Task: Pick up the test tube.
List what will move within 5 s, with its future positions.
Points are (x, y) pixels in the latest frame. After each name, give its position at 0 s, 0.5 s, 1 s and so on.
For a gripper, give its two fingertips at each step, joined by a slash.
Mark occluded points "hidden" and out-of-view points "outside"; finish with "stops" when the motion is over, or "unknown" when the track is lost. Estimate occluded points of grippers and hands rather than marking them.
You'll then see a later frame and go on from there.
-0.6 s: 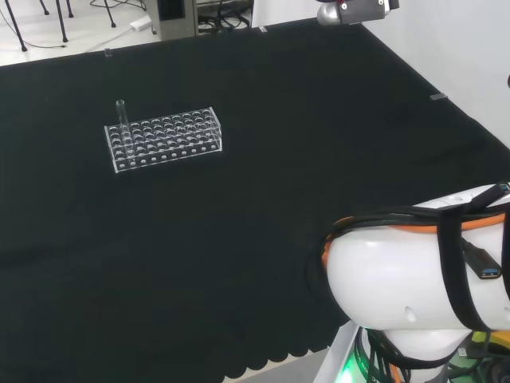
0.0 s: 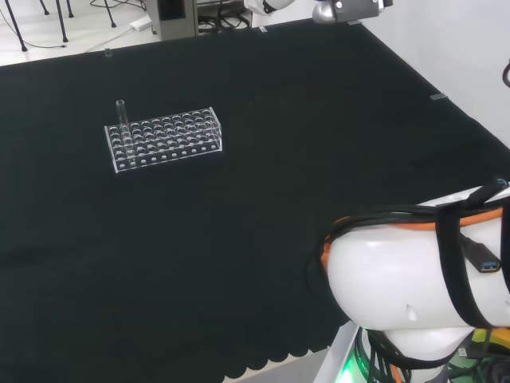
robot gripper with white fingers: (249, 6)/(237, 0) (216, 27)/(203, 9) (182, 48)/(169, 18) (148, 69)/(135, 27) (129, 91)/(118, 53) (122, 98)/(109, 63) (119, 105)/(108, 77) (122, 107)/(114, 87) (121, 110)/(115, 92) (117, 115)/(111, 97) (114, 120)/(108, 103)

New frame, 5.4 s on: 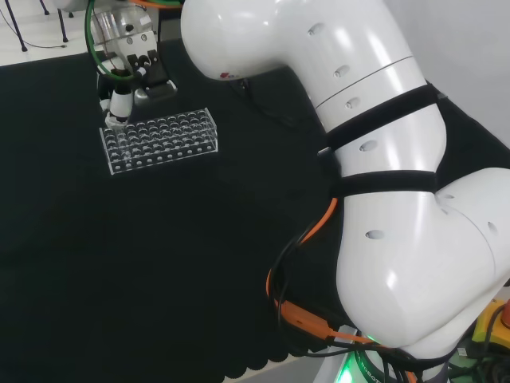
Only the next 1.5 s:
clear glass test tube: (121, 136) (117, 139) (116, 140) (111, 128)
robot gripper with white fingers: (114, 125)/(106, 109) (109, 126)/(102, 111) (109, 126)/(101, 113) (107, 114)/(98, 109)

